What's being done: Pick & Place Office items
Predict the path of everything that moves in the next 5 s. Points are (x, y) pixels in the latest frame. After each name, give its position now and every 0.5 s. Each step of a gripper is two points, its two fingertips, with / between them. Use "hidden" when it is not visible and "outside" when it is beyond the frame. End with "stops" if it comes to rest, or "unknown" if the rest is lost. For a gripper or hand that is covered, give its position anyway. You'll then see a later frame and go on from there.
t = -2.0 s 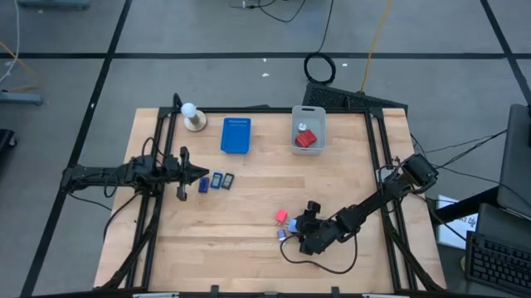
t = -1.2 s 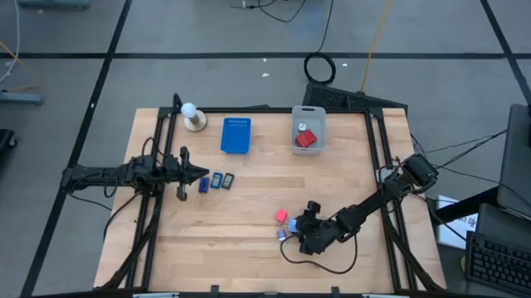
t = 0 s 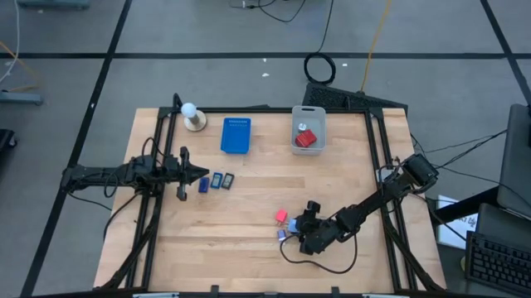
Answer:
light blue charger: (293, 226) (294, 227) (296, 228) (297, 230) (297, 237) (301, 240) (314, 228) (327, 212) (326, 201) (320, 173) (322, 160)
robot's right gripper: (294, 231)/(296, 220) (294, 231)/(296, 220) (295, 232)/(296, 221) (296, 236)/(296, 224) (294, 242)/(294, 229) (295, 252)/(292, 239) (316, 235)/(312, 221) (326, 219)/(323, 206) (323, 209)/(322, 196) (315, 179)/(318, 167) (316, 154)/(321, 145)

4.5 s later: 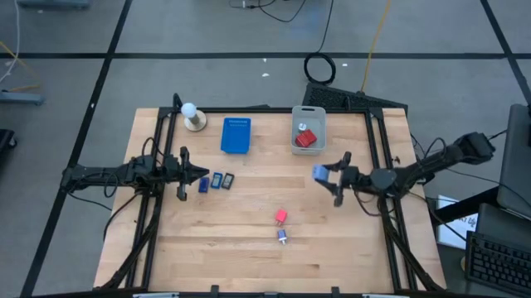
light blue charger: (320, 173) (322, 160) (323, 147) (317, 137) (310, 122) (311, 121) (309, 119) (309, 114) (309, 118) (312, 121) (316, 123)
robot's right gripper: (315, 179)/(318, 167) (316, 154)/(321, 145) (317, 146)/(324, 140) (309, 140)/(316, 135) (303, 124)/(311, 118) (305, 125)/(313, 120) (304, 125)/(312, 119) (307, 117)/(315, 112) (306, 120)/(314, 115) stops

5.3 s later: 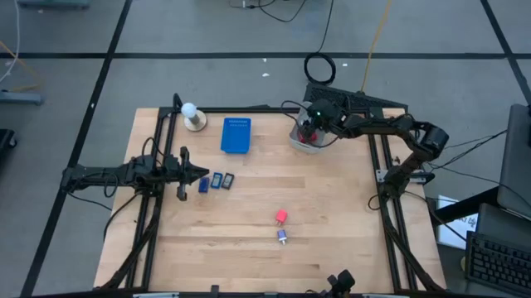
robot's right gripper: (304, 120)/(313, 113) (289, 121)/(297, 111) (273, 139)/(279, 127) (275, 176)/(275, 161) (294, 210)/(290, 194) (310, 206)/(306, 191) (326, 201)/(321, 185) (324, 191)/(322, 176) (312, 197)/(312, 183) (292, 218)/(291, 204) (281, 220)/(279, 206)

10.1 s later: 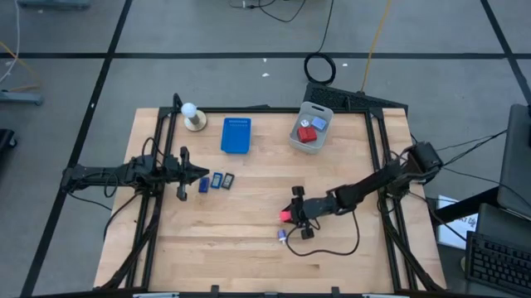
pink charger: (285, 216) (298, 207) (312, 192) (318, 186) (321, 178) (324, 163) (329, 140) (324, 125) (312, 115) stops
robot's right gripper: (283, 220)/(281, 211) (294, 212)/(293, 203) (308, 196)/(309, 188) (315, 190)/(316, 182) (319, 181)/(321, 174) (319, 168)/(322, 161) (326, 140)/(331, 134) (319, 128)/(325, 124) (306, 113)/(311, 109) stops

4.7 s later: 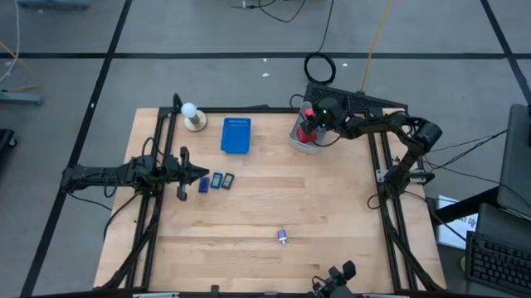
robot's right gripper: (306, 115)/(312, 112) (305, 115)/(312, 110) (297, 116)/(304, 109) (280, 172)/(280, 161) (287, 221)/(282, 209) (286, 242)/(281, 230) (277, 235)/(275, 222) (274, 239)/(276, 224) (280, 234)/(284, 221) (288, 232)/(294, 220) (285, 235)/(289, 221)

